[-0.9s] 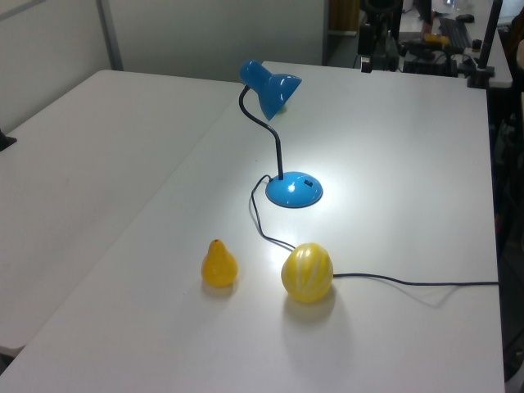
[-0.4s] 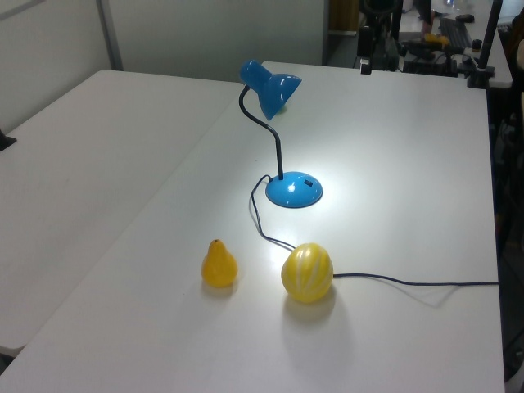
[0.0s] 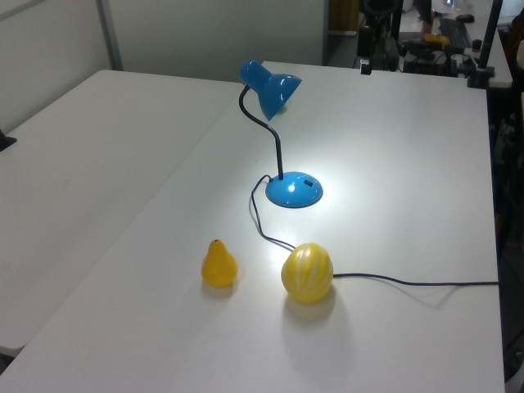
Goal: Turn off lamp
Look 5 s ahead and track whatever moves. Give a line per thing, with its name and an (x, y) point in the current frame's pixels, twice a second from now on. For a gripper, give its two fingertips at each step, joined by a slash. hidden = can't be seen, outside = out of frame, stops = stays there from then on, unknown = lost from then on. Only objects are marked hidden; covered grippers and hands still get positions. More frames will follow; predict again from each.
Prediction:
gripper: (378, 57)/(366, 73) (377, 61)/(366, 77) (370, 76)/(370, 77) (352, 91)/(352, 91) (335, 147)/(335, 147) (325, 172)/(325, 173) (314, 182)/(314, 182) (309, 183)/(309, 183) stops

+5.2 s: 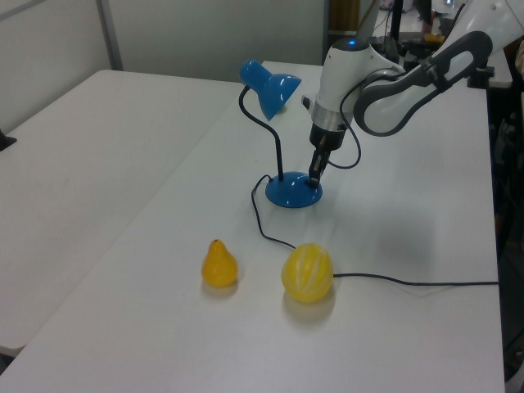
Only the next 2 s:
gripper: (313, 186)/(313, 186) (332, 195)/(332, 195) (353, 158)/(353, 158) (358, 105)/(358, 105) (370, 73)/(365, 82)

